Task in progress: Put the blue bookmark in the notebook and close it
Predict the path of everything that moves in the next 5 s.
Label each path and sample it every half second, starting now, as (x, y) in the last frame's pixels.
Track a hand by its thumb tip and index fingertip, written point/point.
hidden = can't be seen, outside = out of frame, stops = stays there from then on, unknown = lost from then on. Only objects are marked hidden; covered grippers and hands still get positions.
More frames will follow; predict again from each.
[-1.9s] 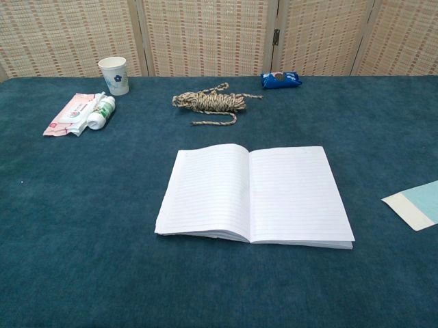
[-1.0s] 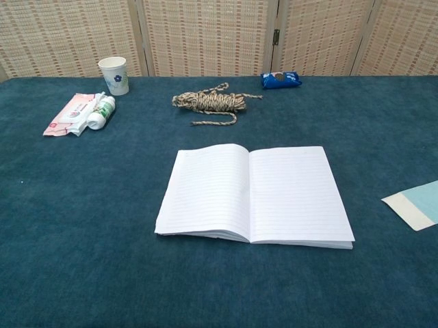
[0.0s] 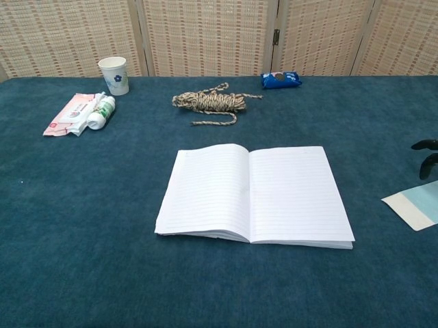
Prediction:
blue and cream bookmark: (431, 202) (431, 202) (431, 202) (431, 202) (434, 200) (401, 170) (309, 174) (283, 187) (280, 190) (278, 189) (273, 193)
right robot hand: (437, 211)/(423, 178) (437, 218)/(419, 184) (437, 217)/(416, 182) (437, 218)/(418, 185) (437, 216)/(422, 185) (407, 189)/(378, 158) (326, 182)/(289, 163) (302, 194)/(262, 181) (299, 197)/(259, 186) (297, 197)/(258, 186) (297, 199)/(242, 182)

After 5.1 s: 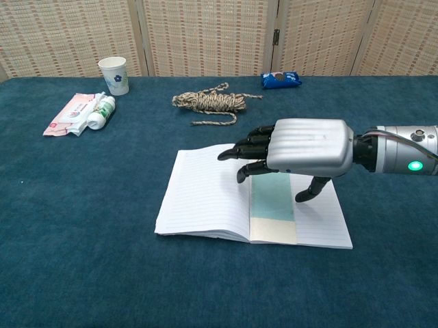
left robot hand: outside outside outside outside (20, 282)/(51, 211) (74, 278)/(117, 212) (134, 263)/(157, 208) (164, 260)/(184, 209) (180, 249)/(196, 206) (190, 237)/(203, 202) (182, 218)/(198, 178)
right robot hand: (297, 200)/(240, 181) (296, 189)/(241, 160) (303, 190)/(248, 121) outside outside outside outside outside outside outside outside

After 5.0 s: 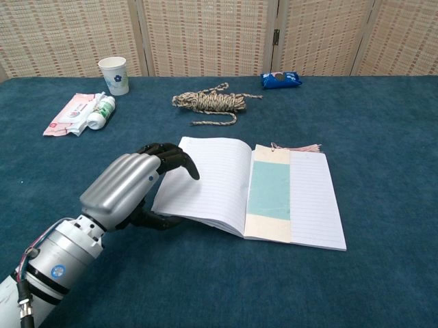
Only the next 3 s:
lined notebook with yellow cover: (250, 191) (253, 184) (268, 183) (286, 187) (292, 193) stops
left robot hand: (182, 218)/(198, 178) (183, 190)/(201, 143) (219, 190)/(236, 138) (271, 218)/(288, 160) (279, 232)/(300, 170) (107, 174)/(131, 118) outside

